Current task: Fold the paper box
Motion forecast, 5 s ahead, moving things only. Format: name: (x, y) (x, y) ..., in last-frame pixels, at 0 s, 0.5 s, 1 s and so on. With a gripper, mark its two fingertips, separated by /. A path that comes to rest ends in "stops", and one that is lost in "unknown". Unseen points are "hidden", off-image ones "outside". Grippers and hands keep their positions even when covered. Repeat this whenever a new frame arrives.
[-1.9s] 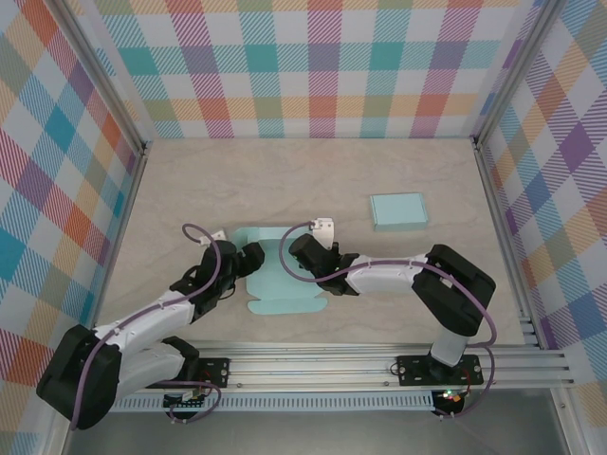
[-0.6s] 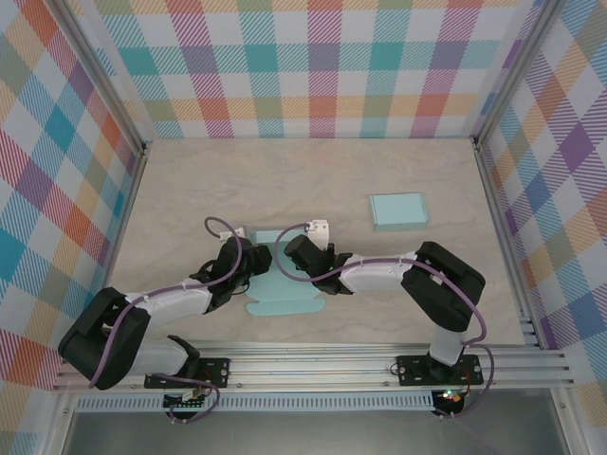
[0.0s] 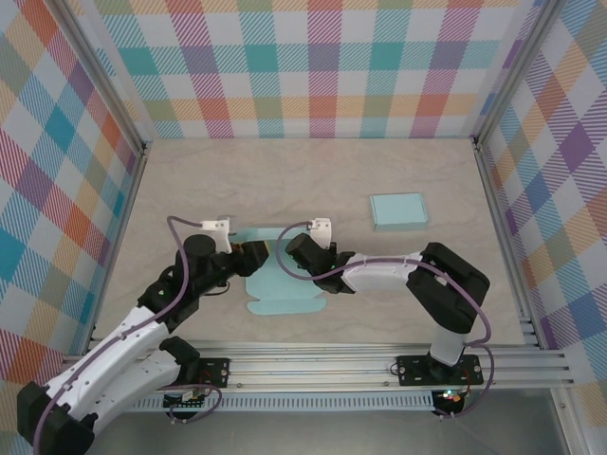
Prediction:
light blue paper box: (283, 268) (284, 268) (291, 269) (296, 269) (298, 267) (300, 265) (295, 262) (286, 260) (282, 264) stops
robot's left gripper: (255, 244)/(267, 244) (192, 227)/(208, 222) (213, 244)/(225, 240) (249, 242)/(260, 240) (272, 249)/(280, 250) (274, 234)/(281, 237) (274, 231)/(276, 232) (256, 225)/(262, 225) (259, 236)/(262, 236) (250, 236)/(259, 235) (251, 239)/(263, 238)
robot's right gripper: (311, 243)/(313, 243) (314, 242)/(316, 242) (317, 247)/(319, 247) (330, 242)/(332, 242) (334, 242)/(336, 242) (330, 242)/(332, 242) (327, 245)/(329, 245) (312, 241)/(314, 241) (312, 242)/(314, 242) (306, 241)/(308, 241) (307, 240)/(309, 241)

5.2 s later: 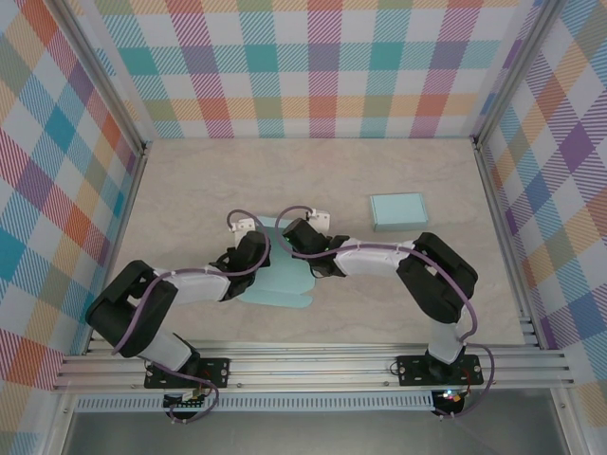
light blue paper box: (279, 263) (277, 263) (278, 262) (299, 283) (319, 275) (318, 265) (317, 258) (315, 261) (312, 264) stops
robot's left gripper: (251, 243)/(255, 242) (249, 243)/(251, 242) (245, 233)/(269, 226) (221, 232)/(252, 223) (230, 241)/(261, 235) (224, 238)/(256, 231) (220, 236)/(252, 229) (213, 240)/(245, 232) (218, 245)/(252, 240) (237, 247)/(264, 246) (250, 257)/(271, 255)
robot's right gripper: (307, 240)/(309, 240) (305, 240)/(307, 241) (310, 241)/(312, 241) (323, 256)/(325, 256) (337, 251)/(339, 250) (337, 241)/(338, 240) (329, 250)/(331, 249) (315, 245)/(331, 229) (315, 213)/(351, 195) (362, 272)/(398, 269) (340, 280)/(352, 281)

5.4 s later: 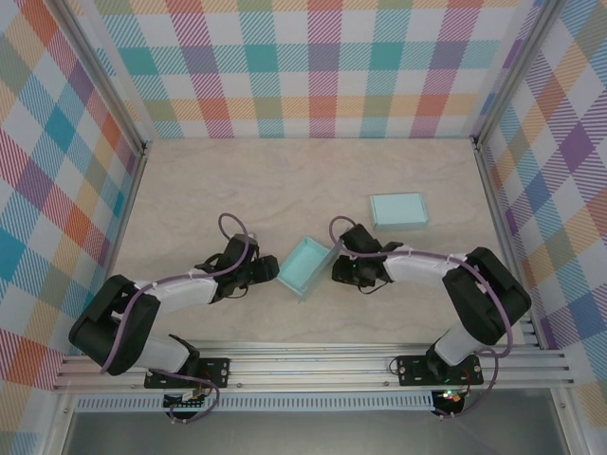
light blue paper box: (309, 268) (314, 266) (315, 253) (326, 243) (332, 239) (332, 239) (332, 239) (332, 239) (329, 237) (325, 230) (310, 215)
robot's left gripper: (256, 269)/(274, 266) (275, 281)/(291, 279) (279, 278)/(293, 275) (327, 279)/(340, 279) (282, 228)/(306, 234) (265, 219)/(282, 224) (284, 208)/(299, 216) (288, 210)/(300, 218) (296, 214)/(298, 215) (298, 215)/(298, 215) (280, 207)/(281, 207)
robot's right gripper: (337, 274)/(348, 277) (334, 270)/(344, 272) (353, 232)/(366, 234) (374, 230)/(395, 234) (377, 244)/(408, 247) (360, 235)/(391, 230) (355, 224)/(378, 220) (354, 228)/(375, 223) (357, 227)/(368, 224) (360, 223)/(362, 223) (338, 213)/(338, 213)

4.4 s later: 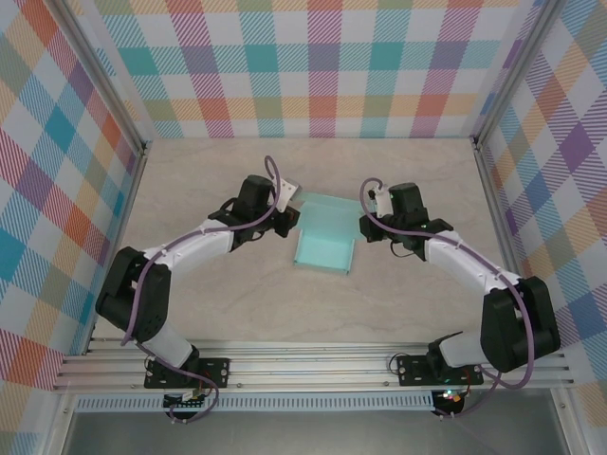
light blue paper box: (327, 232) (312, 217) (302, 208) (298, 214) (295, 220) (295, 220) (295, 221) (295, 223) stops
robot's left gripper: (298, 214)/(298, 214) (283, 210)/(283, 210) (272, 200)/(272, 200) (268, 207)/(268, 207) (268, 216)/(269, 216) (269, 218)/(269, 218) (270, 231)/(270, 230) (257, 241)/(273, 238) (237, 250)/(267, 242) (235, 226)/(268, 220) (239, 220)/(272, 214)
robot's right gripper: (361, 223)/(364, 223) (341, 218)/(341, 218) (321, 189)/(322, 189) (317, 205)/(317, 205) (316, 213)/(316, 213) (312, 207)/(312, 207) (319, 228)/(319, 227) (318, 232)/(323, 231) (314, 242)/(336, 240) (319, 225)/(354, 226) (323, 206)/(357, 208)

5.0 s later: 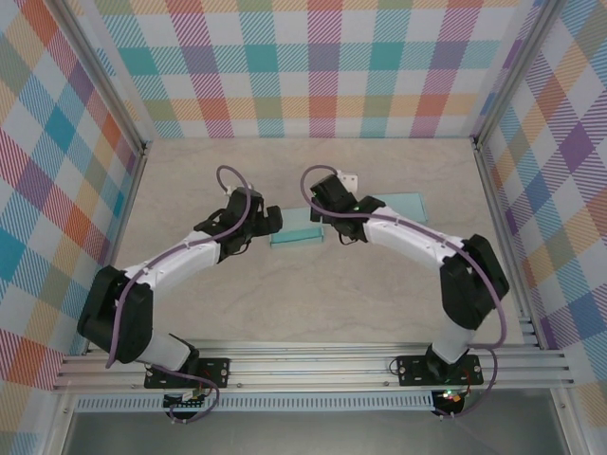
light blue paper box: (295, 227) (295, 227) (293, 232) (292, 235) (291, 235) (292, 235) (291, 233) (290, 231) (289, 230) (288, 232) (294, 242)
robot's left gripper: (239, 220)/(272, 214) (246, 230)/(275, 225) (252, 239)/(272, 235) (252, 236)/(270, 234) (254, 228)/(262, 226) (253, 234)/(261, 230) (251, 226)/(264, 220) (258, 235)/(269, 231) (261, 228)/(261, 228) (256, 232)/(263, 228) (222, 214)/(244, 211)
robot's right gripper: (323, 206)/(357, 208) (316, 220)/(348, 221) (313, 232)/(344, 233) (308, 235)/(338, 235) (309, 234)/(334, 239) (302, 228)/(322, 236) (302, 228)/(322, 236) (301, 226)/(320, 235) (296, 222)/(313, 231) (294, 225)/(300, 230) (303, 241)/(309, 247)

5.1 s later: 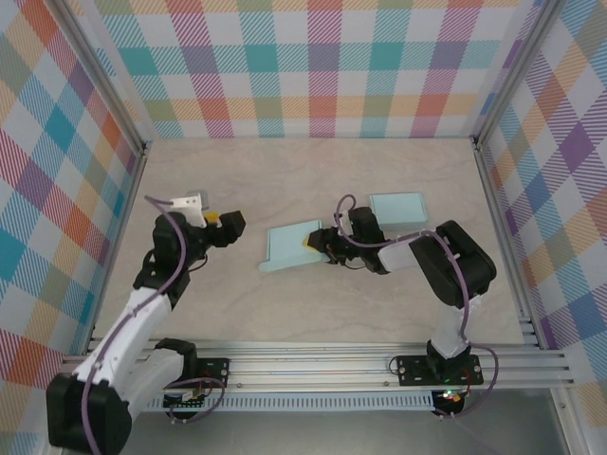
light blue paper box: (296, 246) (306, 251) (312, 260) (312, 257) (311, 256) (310, 262) (312, 273) stops
robot's left gripper: (217, 214)/(240, 212) (247, 227)/(269, 250) (295, 252)/(307, 289) (304, 256)/(310, 290) (302, 257)/(306, 274) (302, 258)/(304, 272) (299, 270)/(300, 284) (303, 263)/(302, 286) (292, 234)/(299, 265) (260, 233)/(278, 251) (269, 241)/(282, 255)
robot's right gripper: (305, 243)/(311, 249) (316, 249)/(321, 258) (319, 256)/(324, 266) (319, 257)/(325, 267) (319, 253)/(325, 264) (330, 243)/(344, 266) (359, 237)/(379, 256) (364, 245)/(388, 259) (353, 260)/(378, 262) (337, 262)/(358, 255) (336, 263)/(353, 257)

